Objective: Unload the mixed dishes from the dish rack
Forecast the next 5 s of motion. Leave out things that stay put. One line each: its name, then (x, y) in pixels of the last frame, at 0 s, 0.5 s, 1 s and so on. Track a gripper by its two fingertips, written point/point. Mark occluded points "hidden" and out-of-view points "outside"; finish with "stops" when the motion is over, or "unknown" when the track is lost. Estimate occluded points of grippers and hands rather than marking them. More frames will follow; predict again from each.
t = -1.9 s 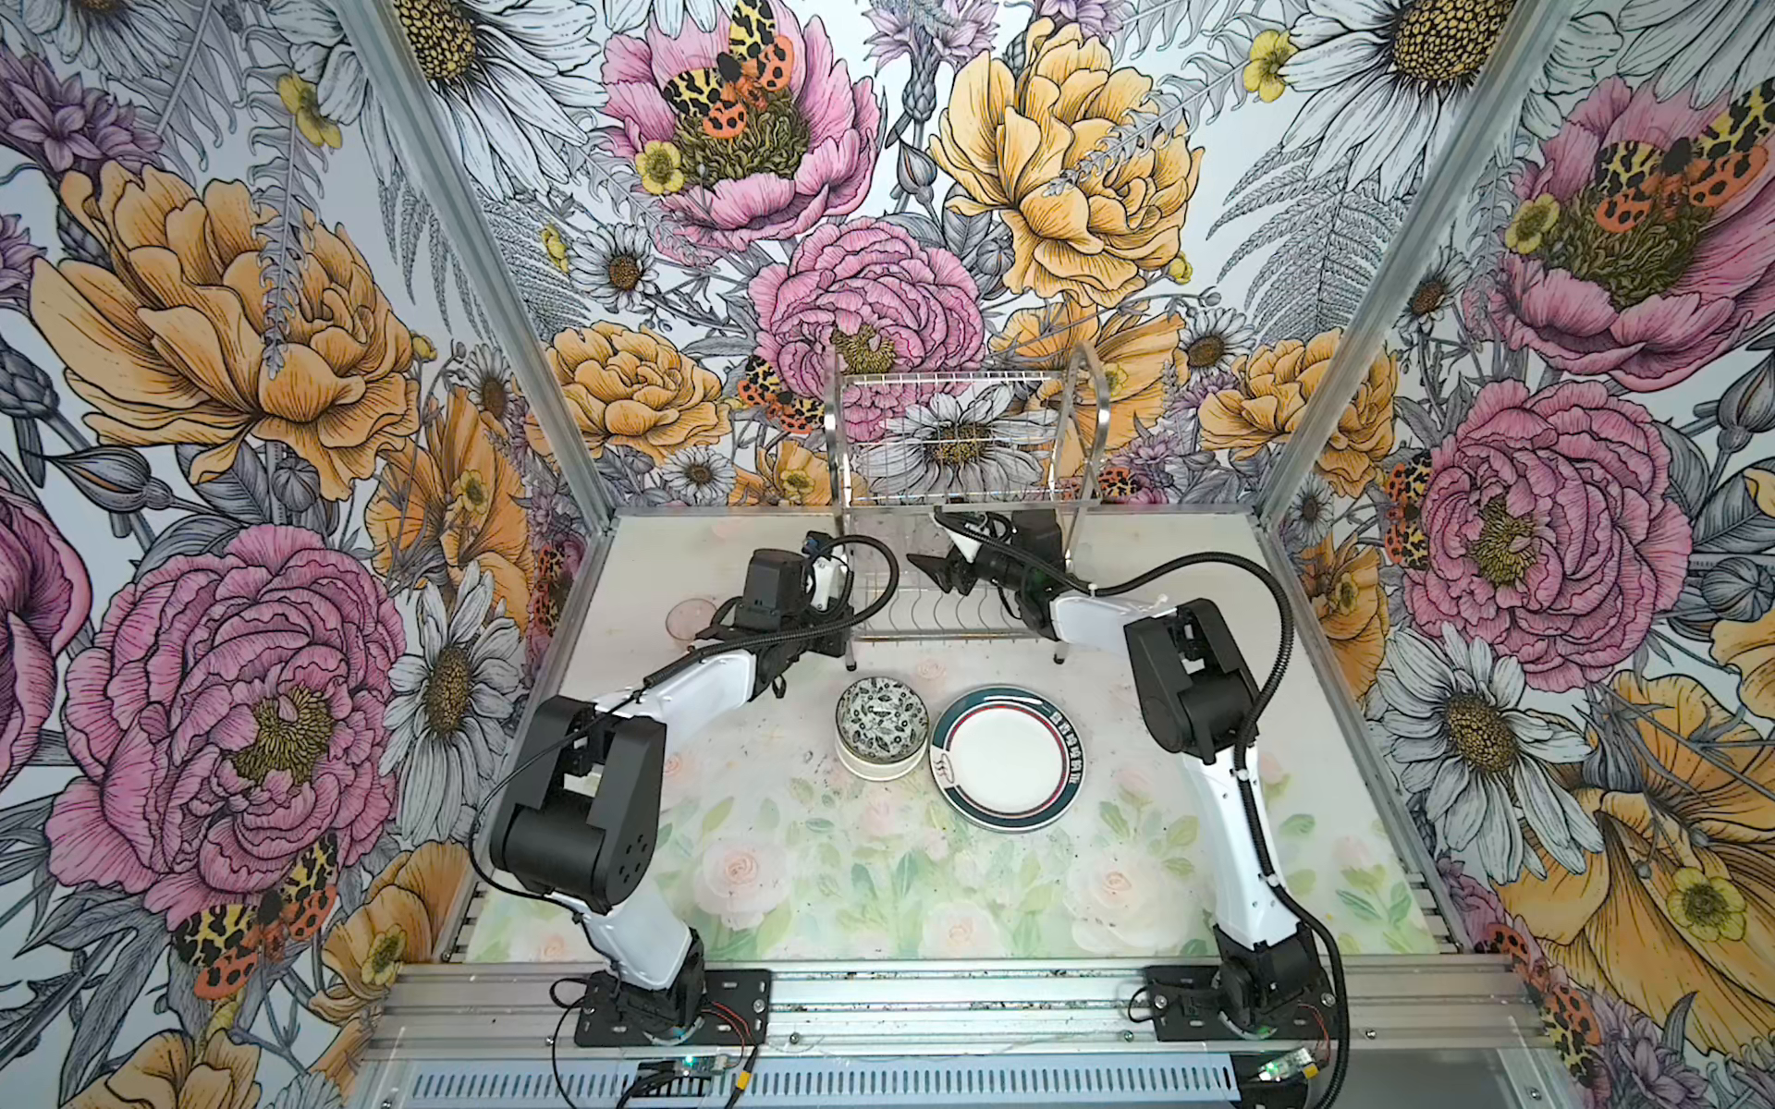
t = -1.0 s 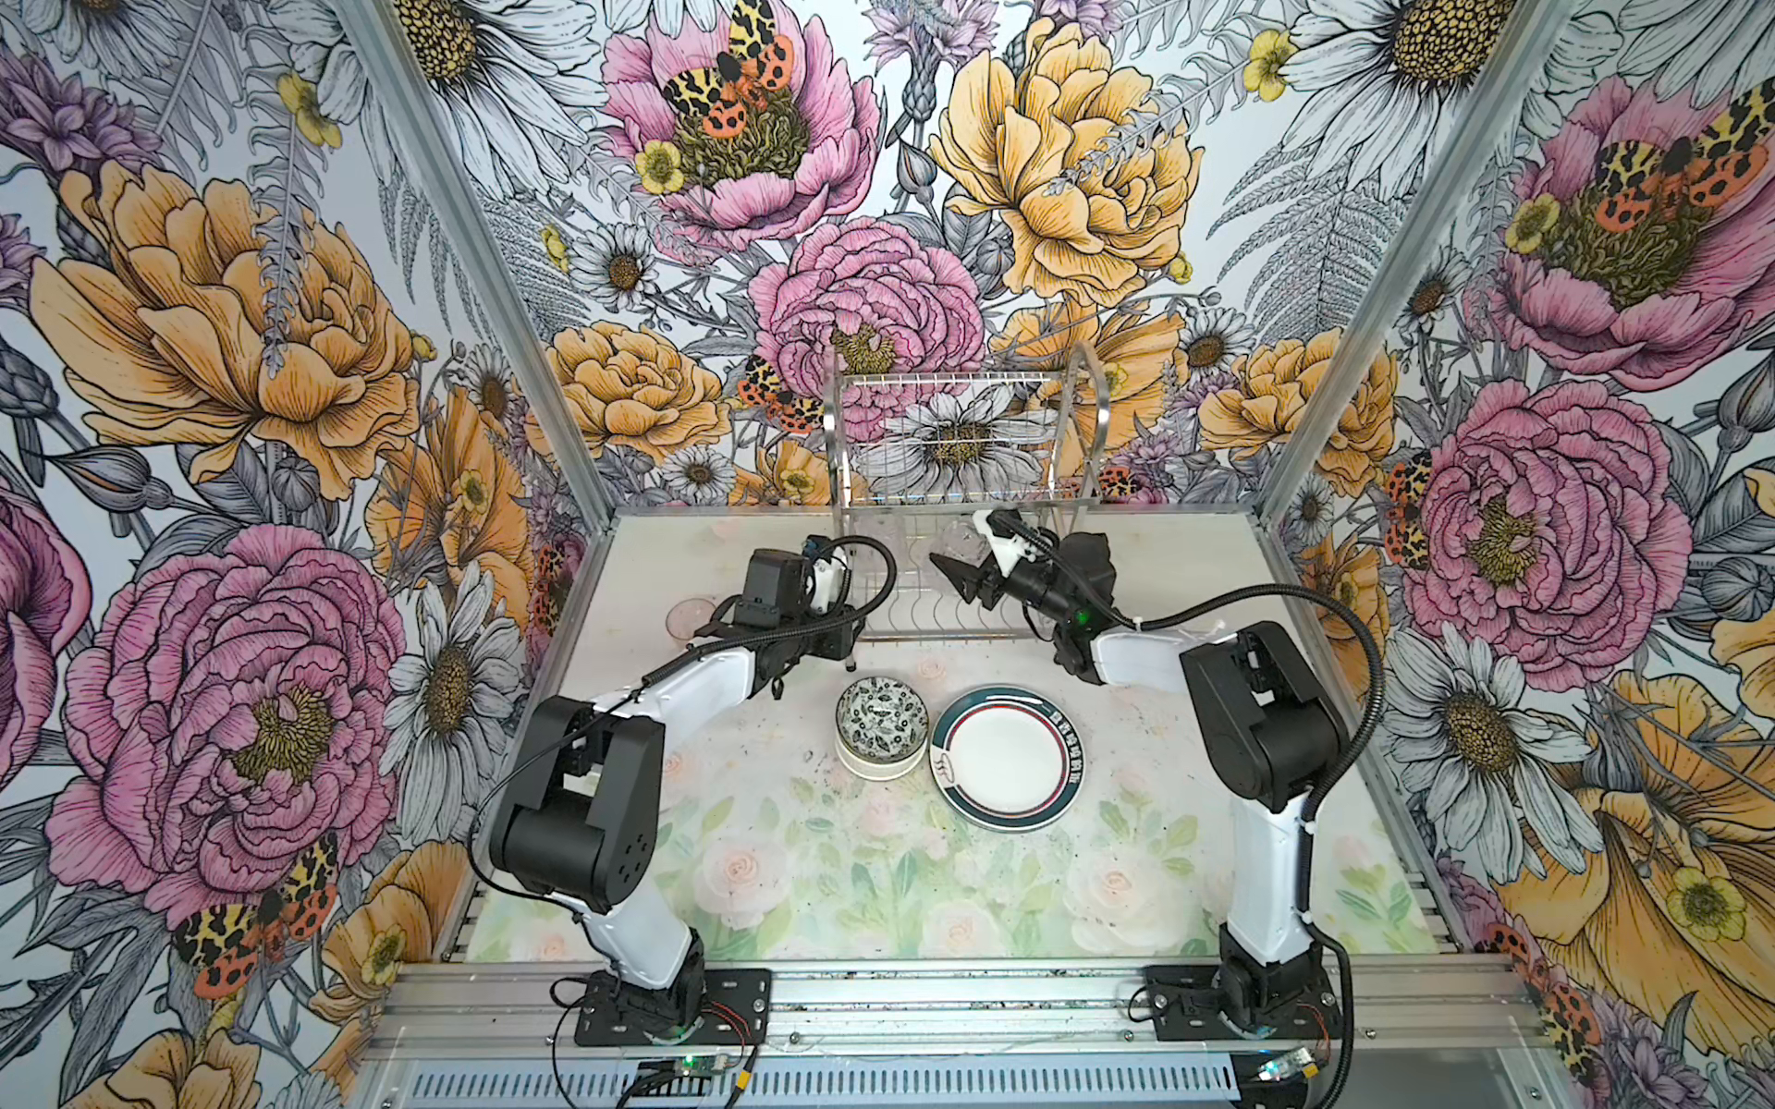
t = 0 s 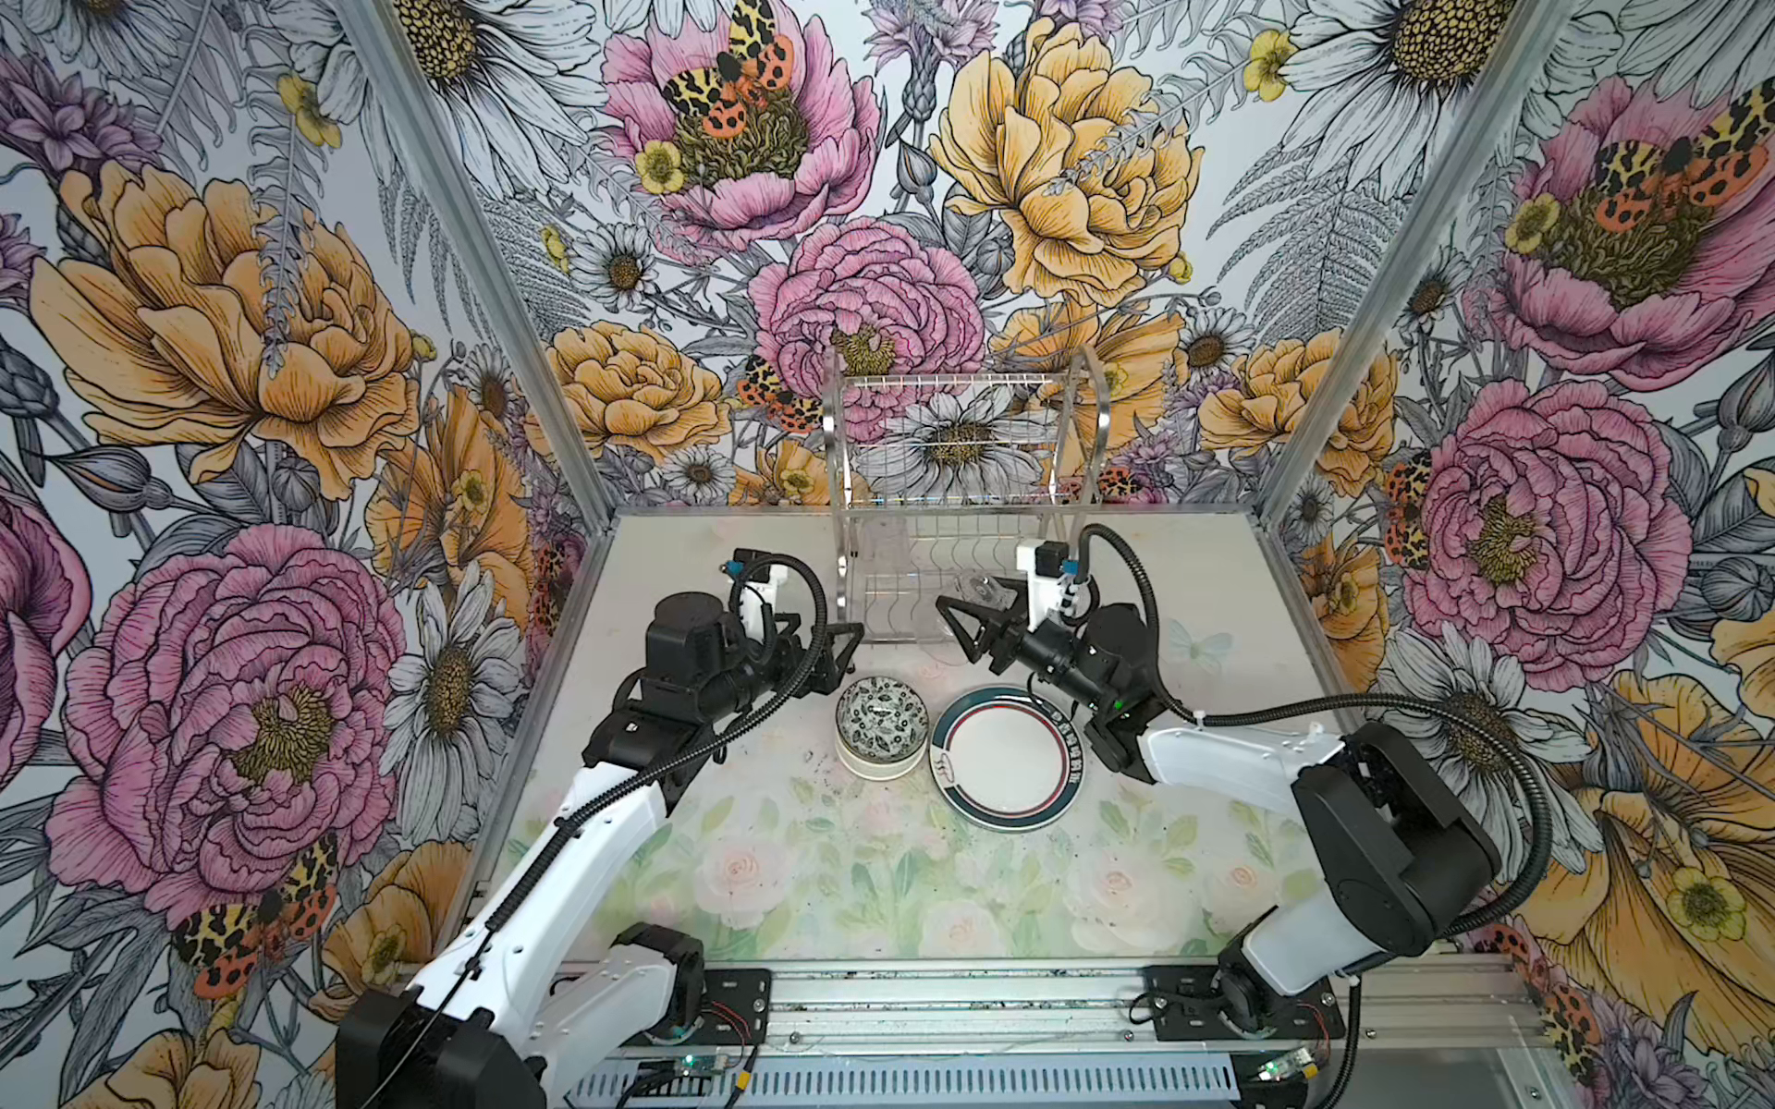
clear drinking glass: (960, 615) (973, 618) (976, 618) (973, 618) (968, 618) (952, 618) (824, 625) hidden hidden (617, 669) (621, 660)
robot's left gripper: (800, 620)/(860, 630) (873, 652)/(912, 659) (934, 617)/(963, 622) (965, 617)/(981, 619) (974, 618)/(978, 618) (959, 619)/(961, 619) (841, 620)/(845, 621) (691, 631)/(696, 631) (645, 676)/(651, 676) (635, 657)/(640, 657) (644, 661)/(649, 660)
robot's right gripper: (943, 597)/(973, 578) (977, 576)/(994, 586) (980, 579)/(986, 595) (979, 579)/(982, 596) (983, 573)/(981, 591) (982, 568)/(988, 586) (971, 579)/(1006, 566) (916, 671)/(966, 618) stops

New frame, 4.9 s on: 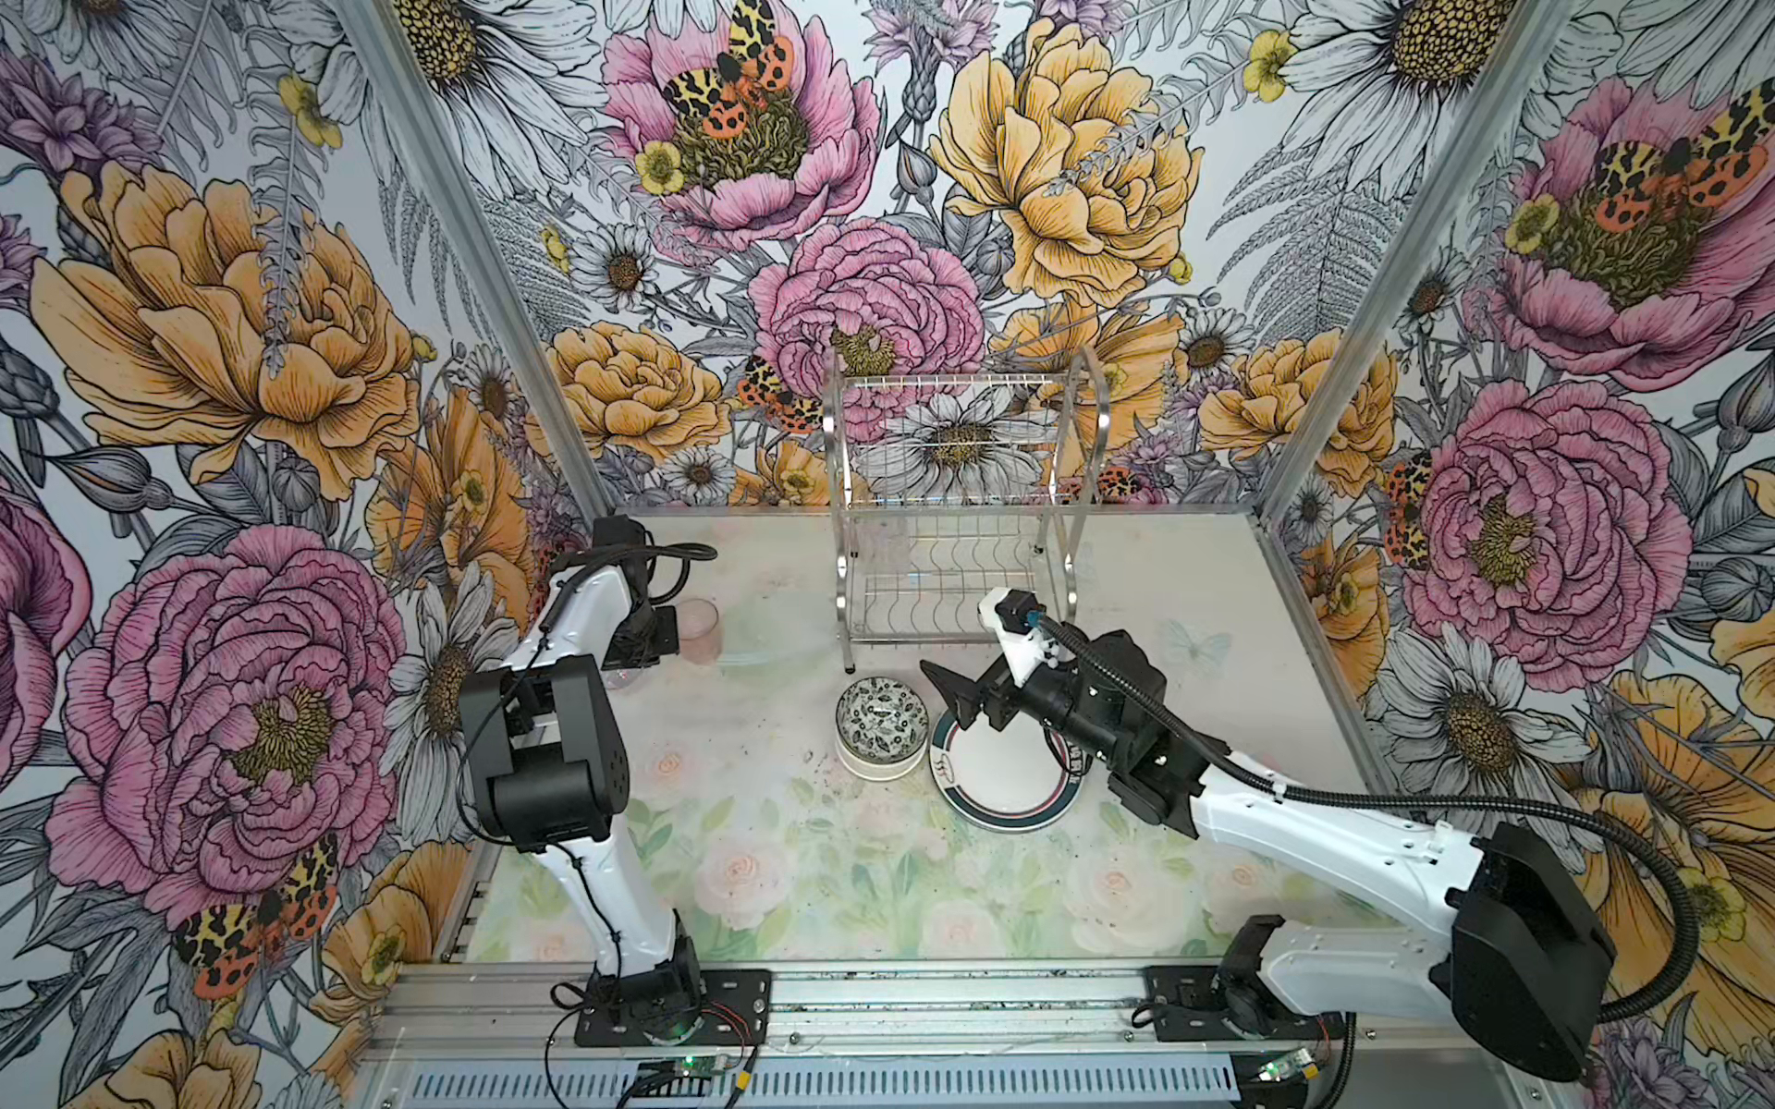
robot's left gripper: (644, 663)/(648, 662) (643, 663)/(652, 662) (623, 659)/(667, 652) (613, 644)/(678, 632) (656, 666)/(732, 652) (744, 675)/(806, 680) (808, 628)/(856, 636) (836, 624)/(874, 631) (844, 616)/(867, 620) stops
robot's right gripper: (922, 664)/(977, 610) (922, 663)/(978, 609) (922, 662)/(978, 608) (922, 662)/(978, 608) (934, 679)/(991, 627) (936, 673)/(992, 626) (927, 634)/(980, 590) (914, 619)/(960, 572) (900, 604)/(938, 552) (895, 580)/(930, 529) (889, 566)/(919, 515)

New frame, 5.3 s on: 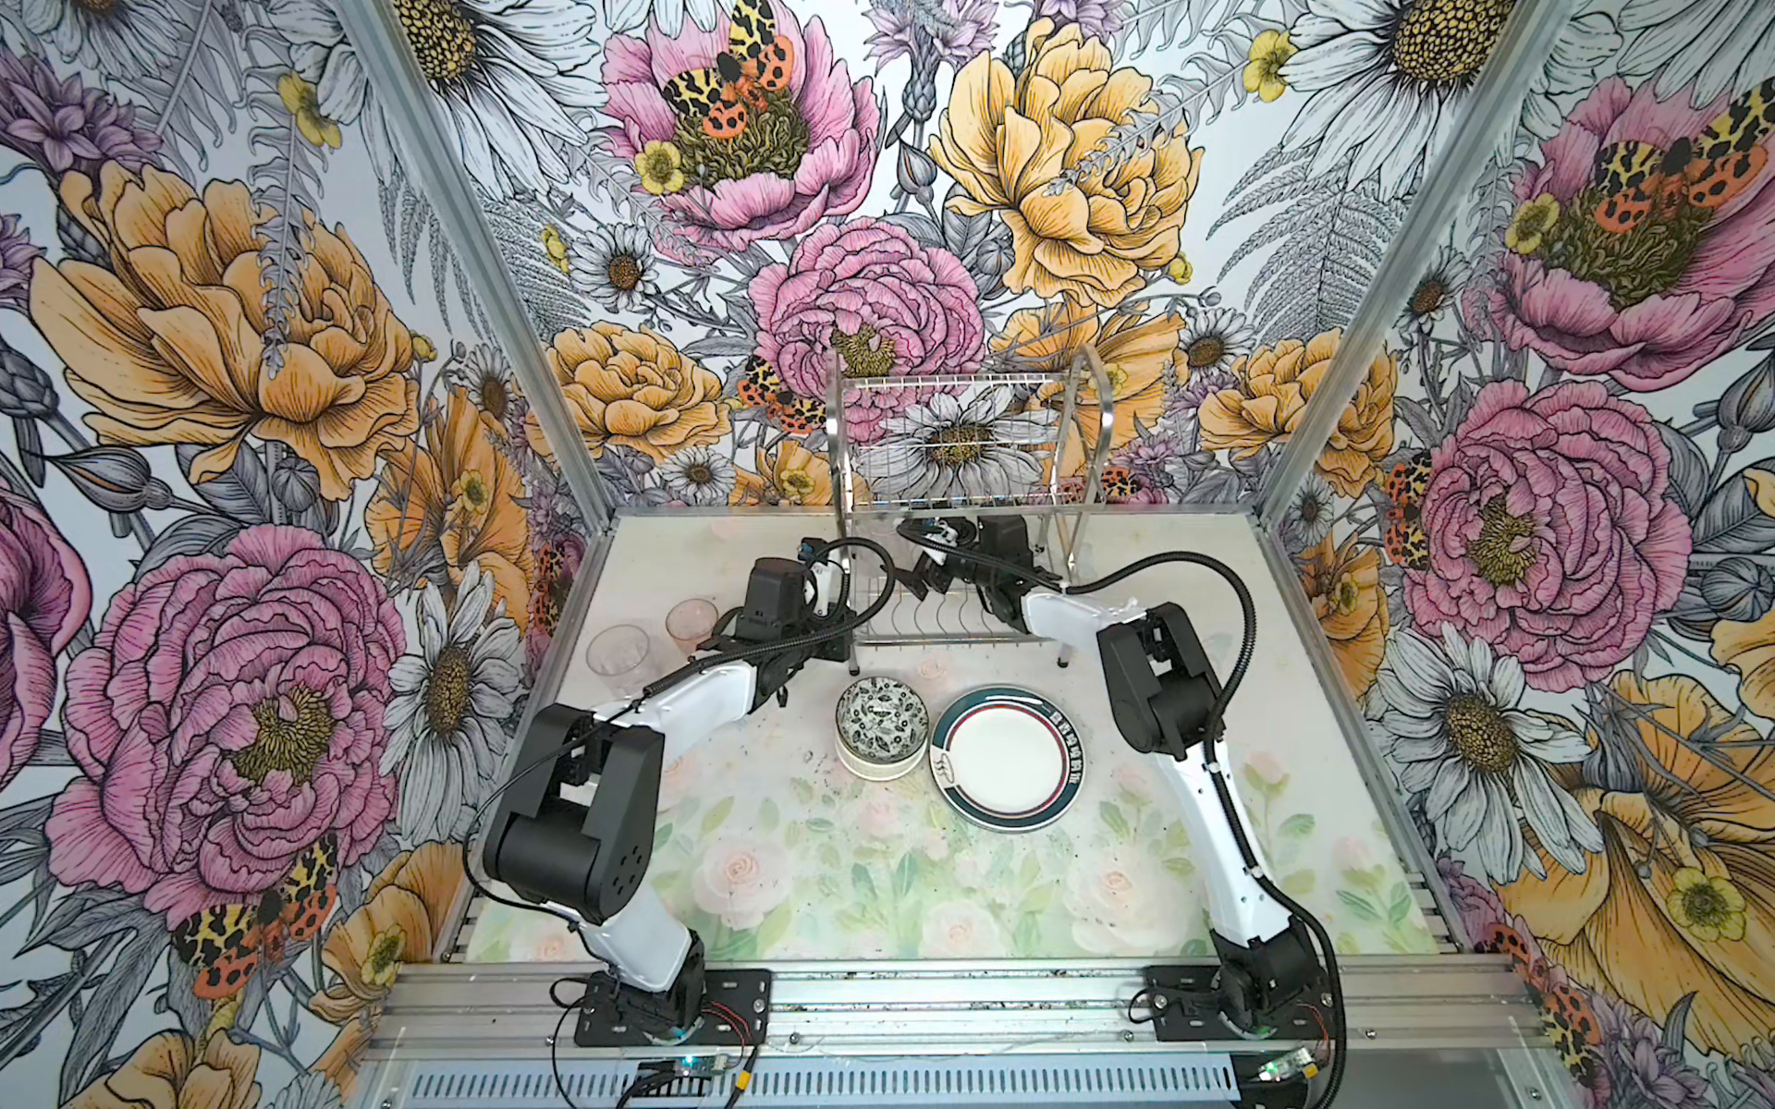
clear drinking glass: (887, 568) (886, 575) (885, 584) (887, 582) (892, 584) (900, 585) (904, 601) (908, 617) (916, 622) stops
robot's left gripper: (845, 616)/(855, 617) (845, 615)/(855, 617) (845, 615)/(854, 617) (844, 615)/(854, 617) (843, 614)/(856, 615) (832, 608)/(866, 610) (815, 603)/(872, 608) (801, 607)/(865, 614) (786, 630)/(851, 637) (806, 647)/(863, 653) (836, 639)/(878, 640)
robot's right gripper: (882, 564)/(910, 512) (869, 571)/(892, 515) (867, 598)/(889, 544) (868, 582)/(888, 541) (875, 586)/(894, 550) (885, 574)/(907, 538) (891, 597)/(915, 562) (892, 595)/(922, 563) (904, 621)/(936, 601) (915, 597)/(941, 598) (923, 578)/(936, 592)

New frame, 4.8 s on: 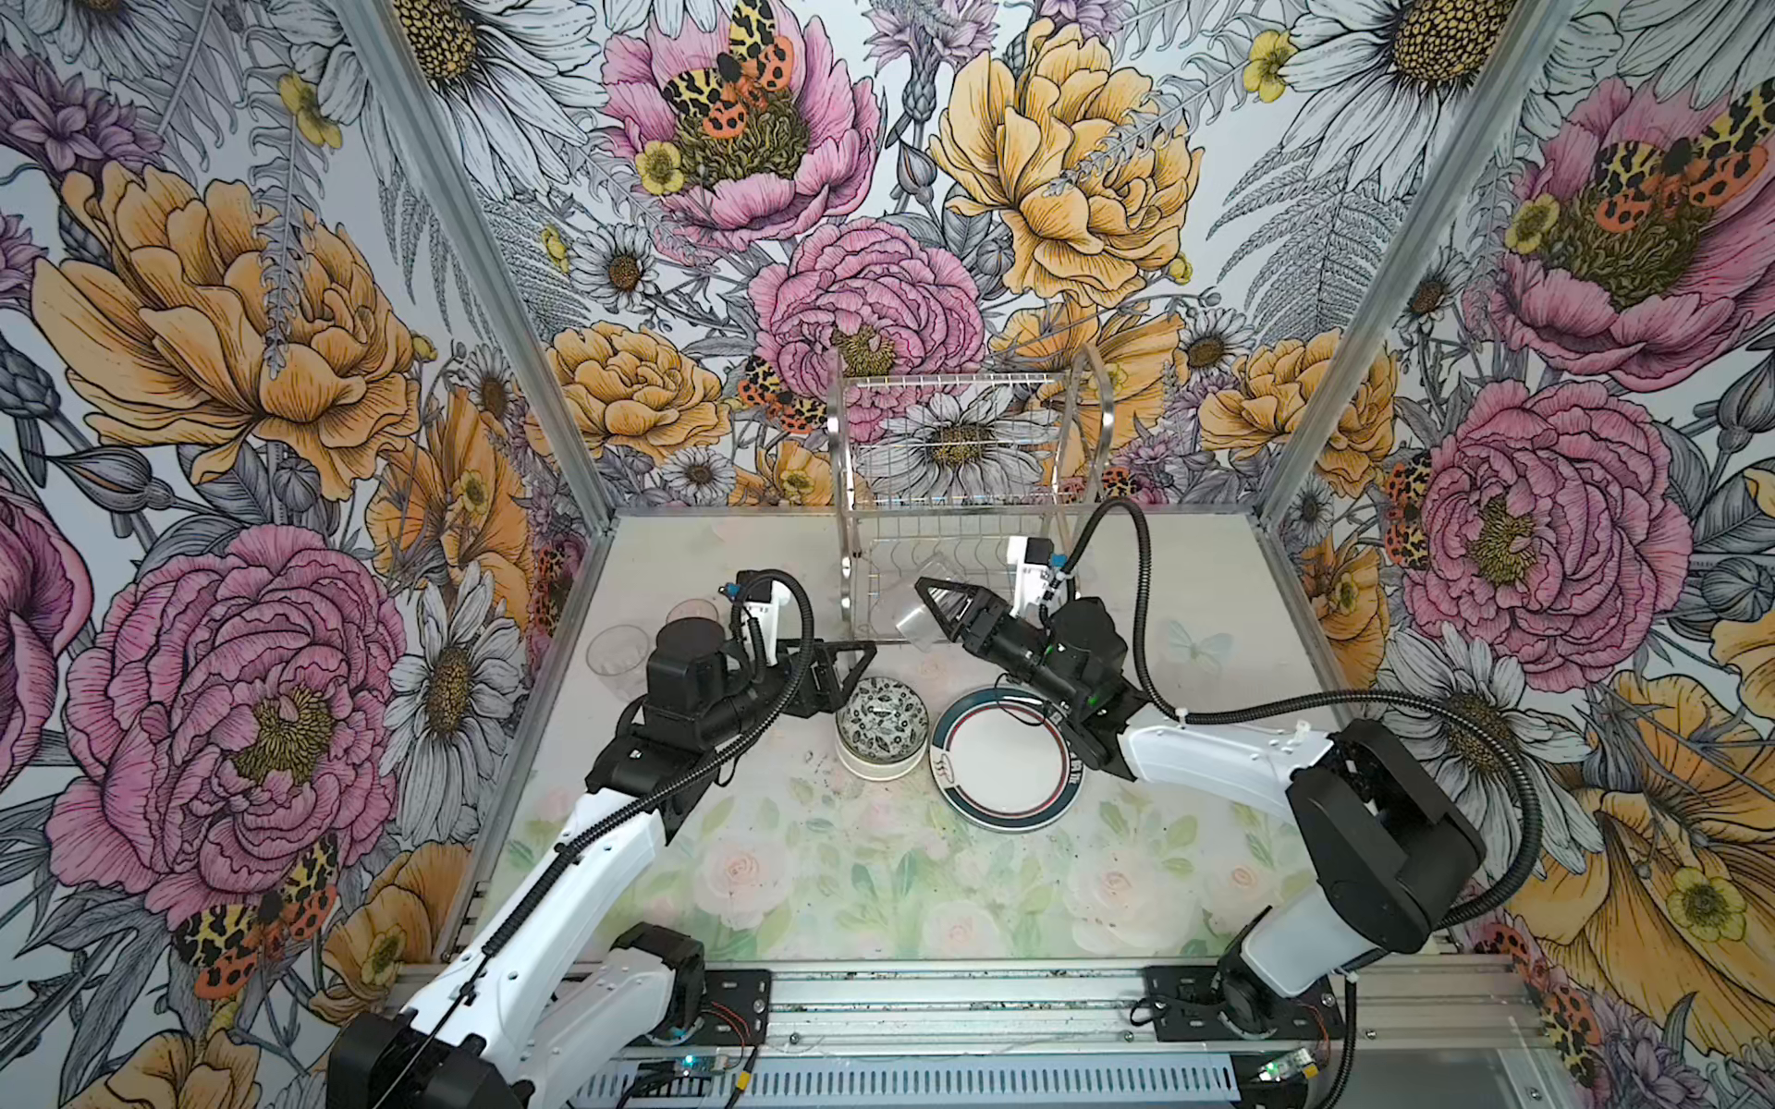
clear drinking glass: (924, 615) (924, 615) (924, 615) (924, 615) (924, 615) (924, 615) (926, 615) (925, 614) (904, 600) (814, 565) (741, 577)
robot's left gripper: (825, 644)/(873, 648) (861, 636)/(895, 635) (891, 628)/(919, 625) (909, 617)/(925, 613) (914, 614)/(922, 612) (920, 614)/(924, 613) (925, 612)/(927, 612) (926, 617)/(928, 616) (904, 613)/(907, 614) (829, 580)/(834, 582) (745, 585)/(751, 585)
robot's right gripper: (922, 582)/(939, 593) (925, 578)/(934, 594) (926, 578)/(931, 596) (924, 586)/(927, 606) (926, 583)/(927, 602) (926, 584)/(924, 604) (935, 581)/(930, 603) (949, 575)/(951, 599) (957, 562)/(989, 567) (950, 605)/(1010, 572) (921, 684)/(975, 621)

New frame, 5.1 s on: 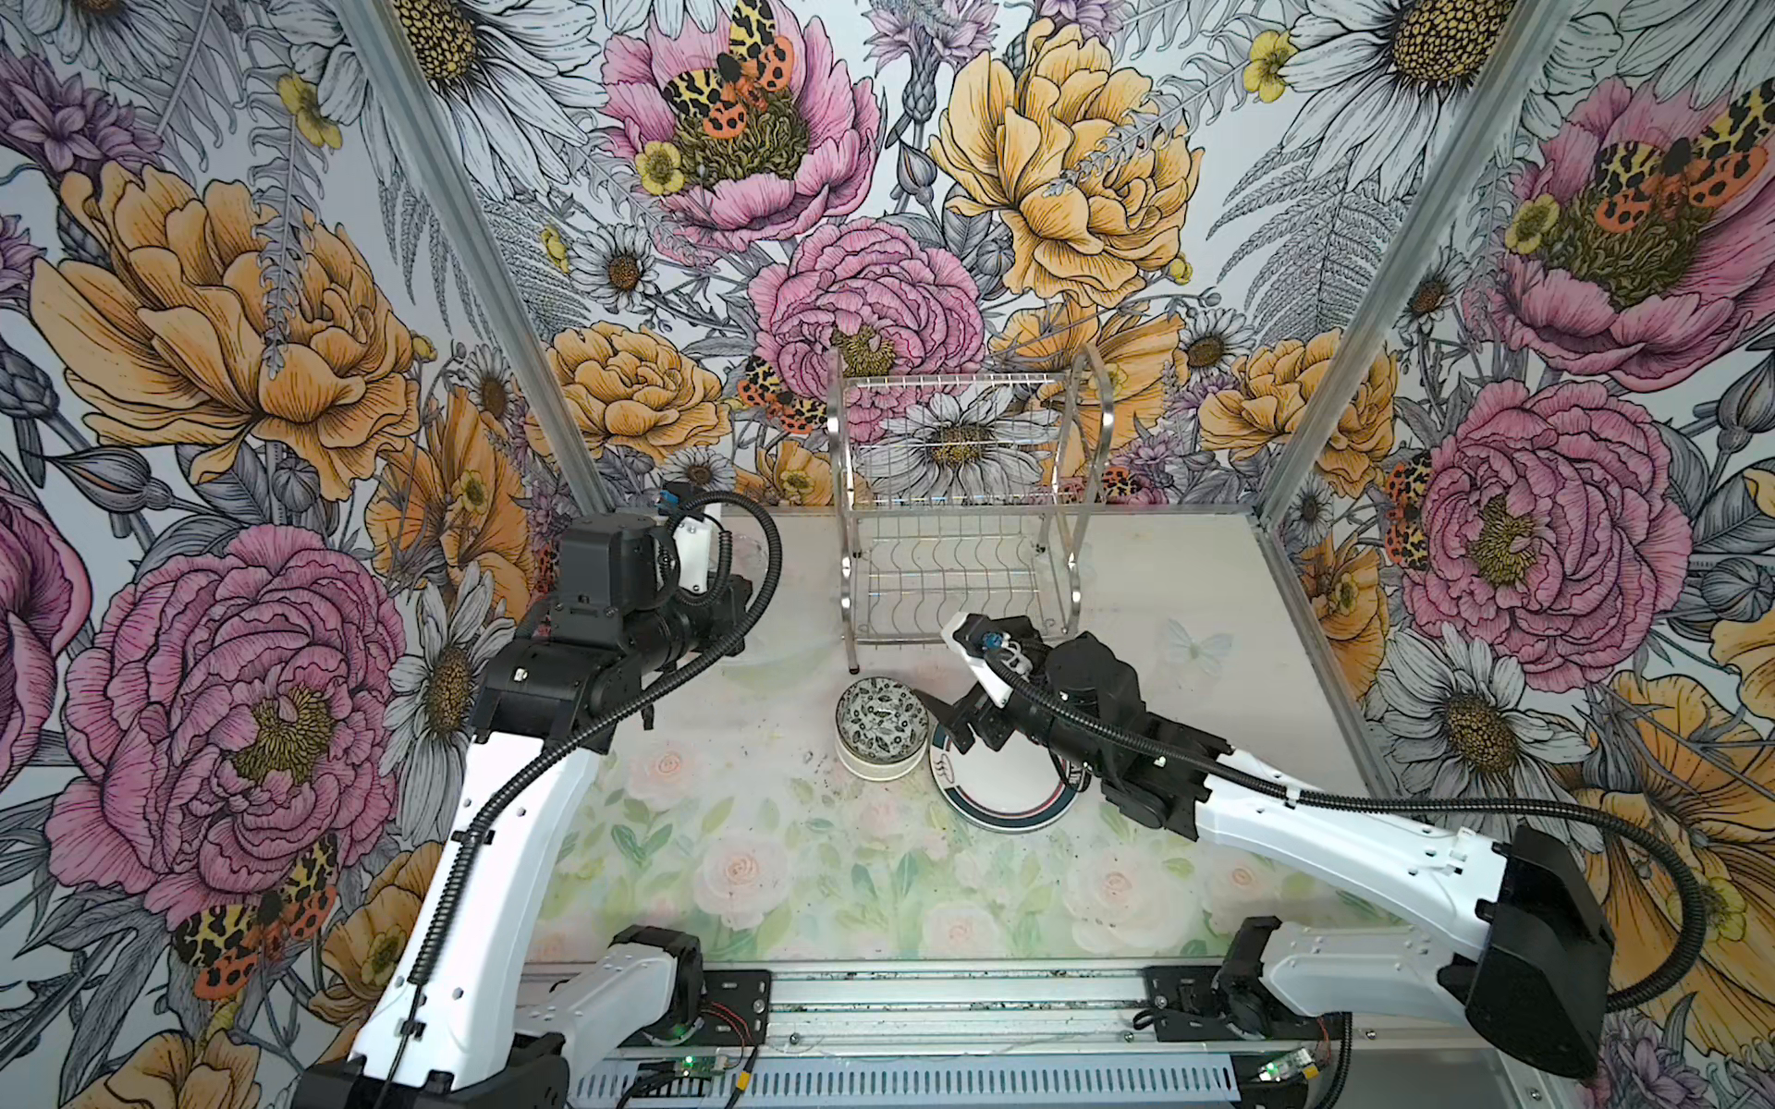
clear drinking glass: (732, 579) (743, 596) (755, 601) (762, 611) stops
robot's left gripper: (743, 588)/(748, 588) (756, 603)/(761, 603) (772, 600)/(776, 599) (780, 618)/(785, 617) (783, 615)/(788, 614) (778, 615)/(795, 611) (768, 597)/(801, 588) (759, 564)/(811, 552) (722, 573)/(798, 566) (676, 647)/(757, 645) (645, 678)/(724, 667)
robot's right gripper: (917, 691)/(971, 626) (908, 714)/(962, 648) (935, 705)/(995, 645) (950, 705)/(1013, 648) (951, 706)/(1014, 649) (951, 706)/(1014, 649) (951, 707)/(1014, 650) (950, 704)/(1013, 647) (973, 686)/(1043, 635) (1104, 624)/(1192, 608) (1215, 654)/(1300, 677)

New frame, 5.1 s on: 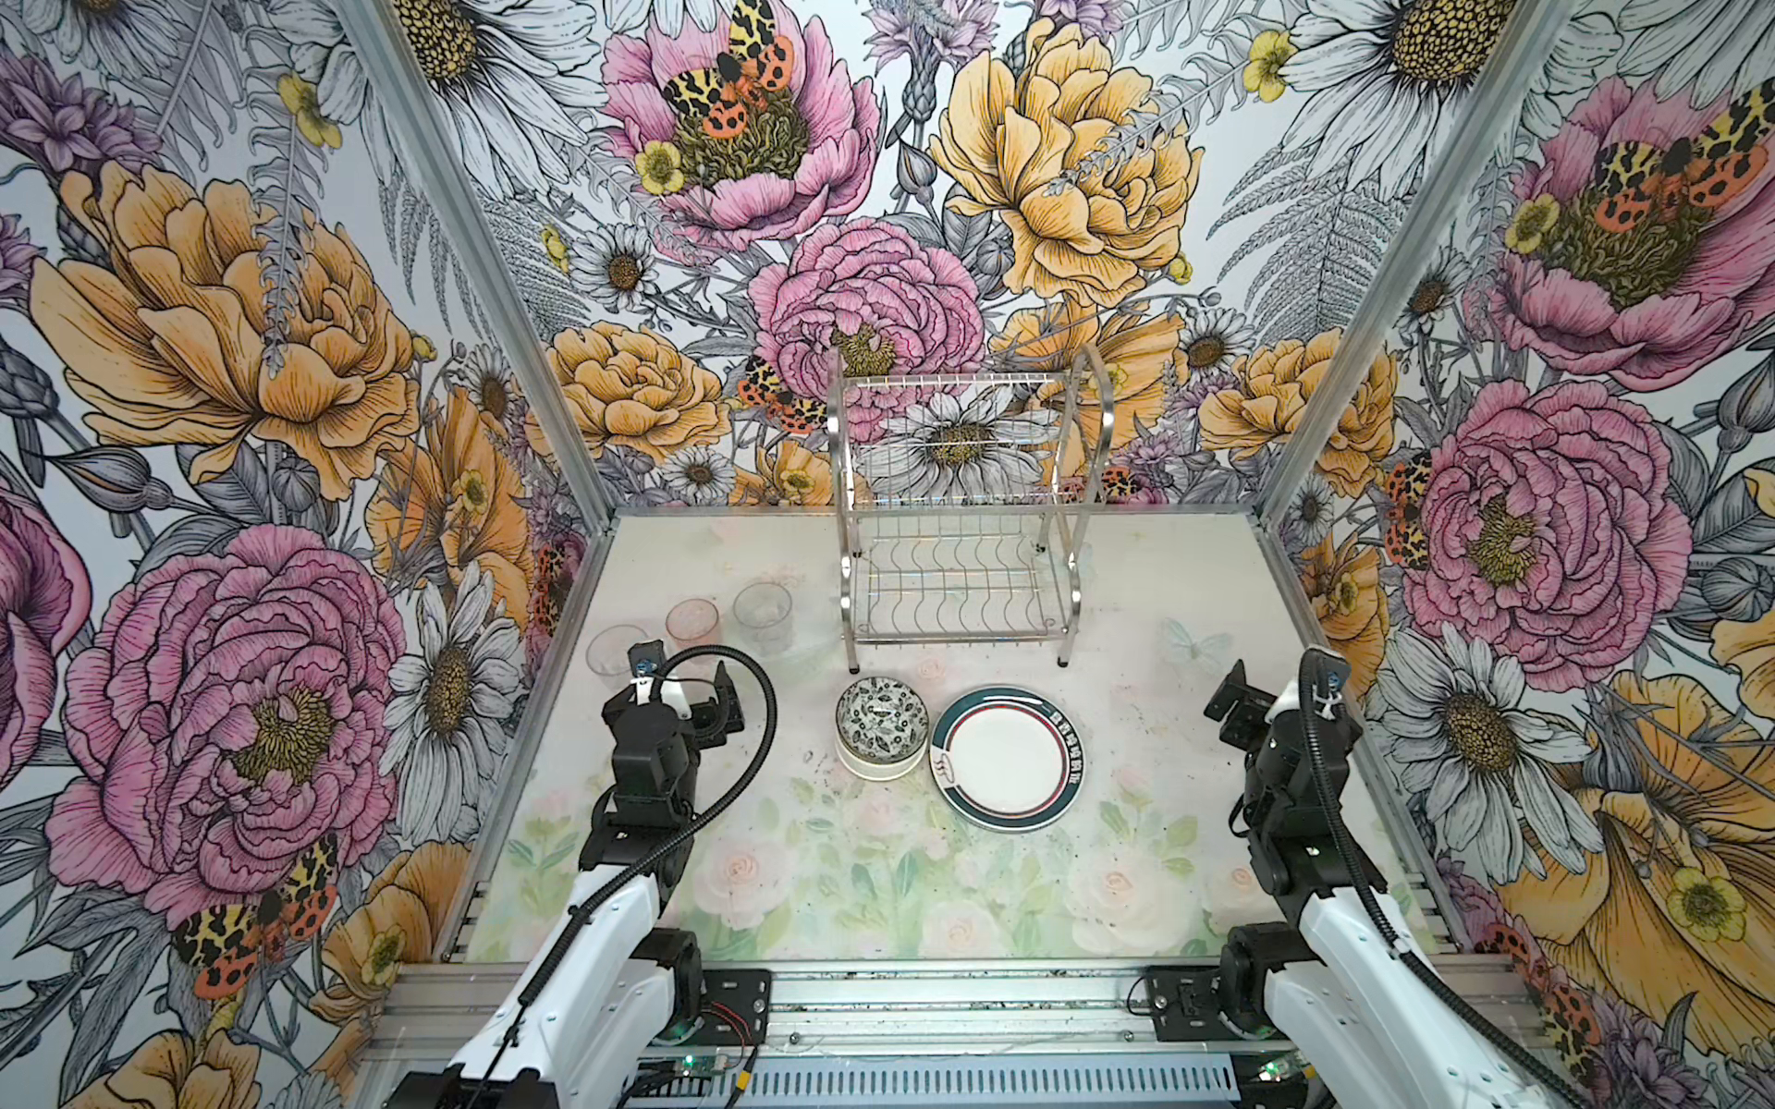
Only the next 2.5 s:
robot's left gripper: (642, 681)/(720, 667) (650, 670)/(724, 655) (655, 660)/(726, 647) (660, 642)/(730, 631) stops
robot's right gripper: (1235, 664)/(1318, 697) (1226, 675)/(1301, 709) (1186, 661)/(1258, 681) (1168, 635)/(1241, 648) stops

